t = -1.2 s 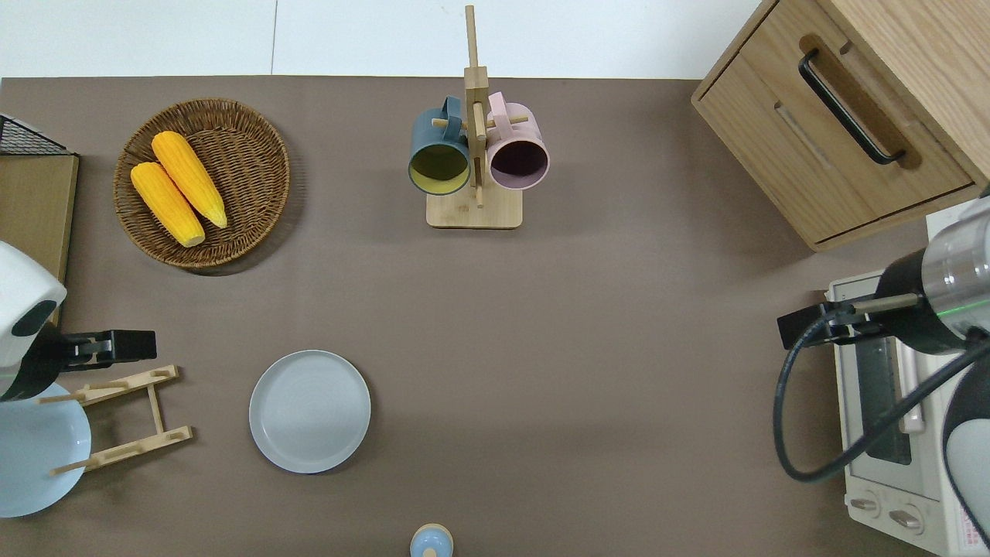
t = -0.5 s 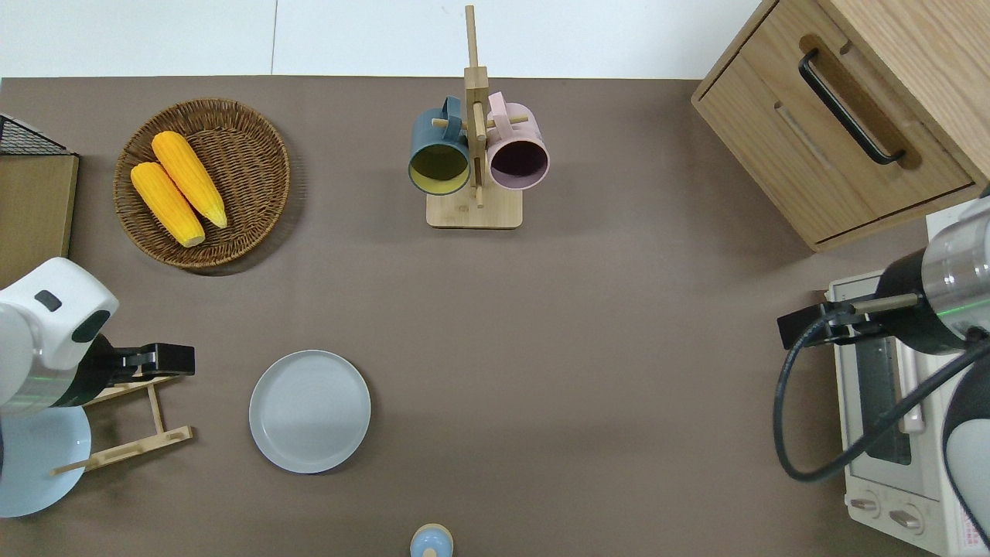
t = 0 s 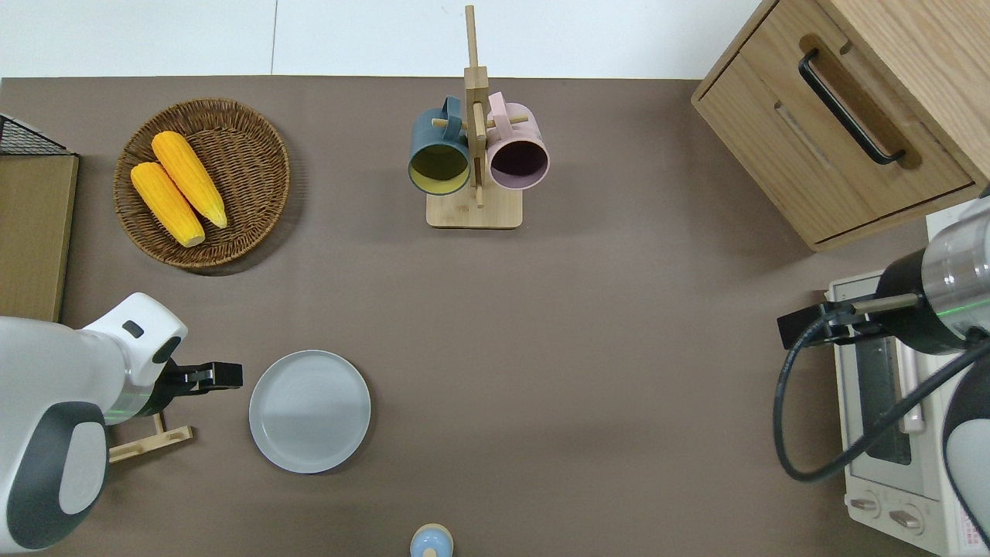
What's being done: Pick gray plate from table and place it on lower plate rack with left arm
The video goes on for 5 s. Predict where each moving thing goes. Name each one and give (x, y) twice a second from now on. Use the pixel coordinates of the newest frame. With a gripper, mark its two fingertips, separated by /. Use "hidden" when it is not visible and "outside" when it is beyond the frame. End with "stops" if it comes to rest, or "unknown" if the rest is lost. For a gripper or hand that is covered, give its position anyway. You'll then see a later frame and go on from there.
gray plate: (309, 412) (309, 412) (309, 412) (300, 411) (253, 407) (206, 402) (157, 404) (103, 420) (98, 423) (100, 424) (111, 425)
left gripper: (241, 374)/(243, 378) (253, 381)/(254, 385) (265, 388)/(266, 392) (264, 392)/(266, 397) (215, 388)/(216, 393) (166, 384)/(167, 388) (121, 384)/(122, 388) (86, 395)/(87, 400) (94, 389)/(93, 393) (105, 381)/(102, 385) (117, 374)/(113, 380)

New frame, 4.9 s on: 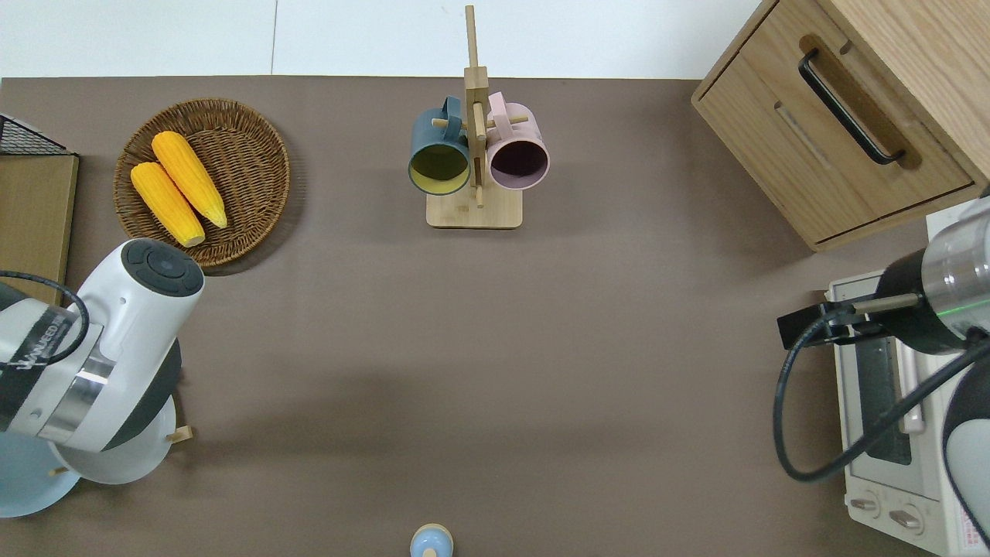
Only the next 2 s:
left gripper: (116, 376)/(113, 381) (119, 369)/(114, 378) (129, 363)/(126, 371) (139, 358)/(139, 364) (148, 353)/(150, 357)

